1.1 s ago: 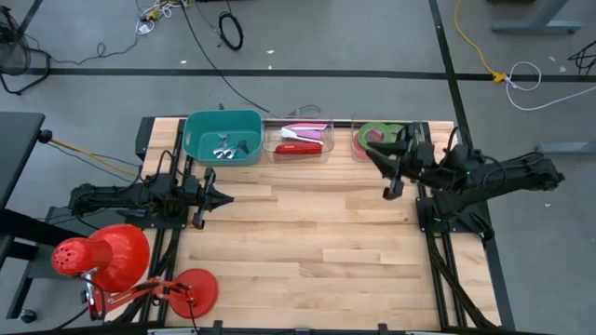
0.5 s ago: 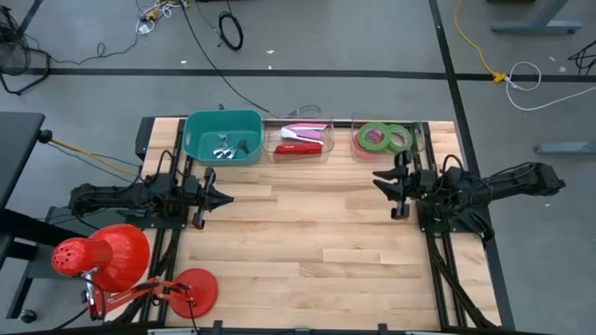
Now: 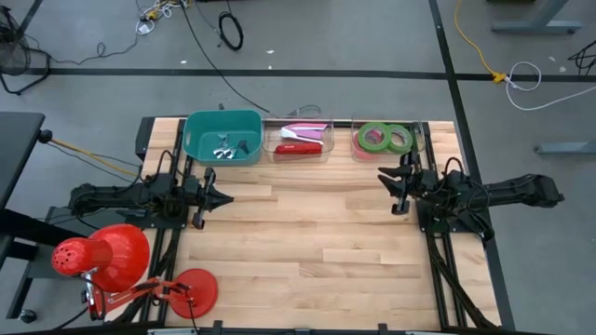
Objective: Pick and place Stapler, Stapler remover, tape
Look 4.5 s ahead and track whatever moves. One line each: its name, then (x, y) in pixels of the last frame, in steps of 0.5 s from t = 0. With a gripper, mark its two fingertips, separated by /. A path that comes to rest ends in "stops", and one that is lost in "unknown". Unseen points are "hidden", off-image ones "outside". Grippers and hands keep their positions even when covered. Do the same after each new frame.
robot's right gripper: (377, 175)/(378, 169) (370, 184)/(370, 178) (369, 193)/(369, 187) (371, 198)/(371, 192) stops

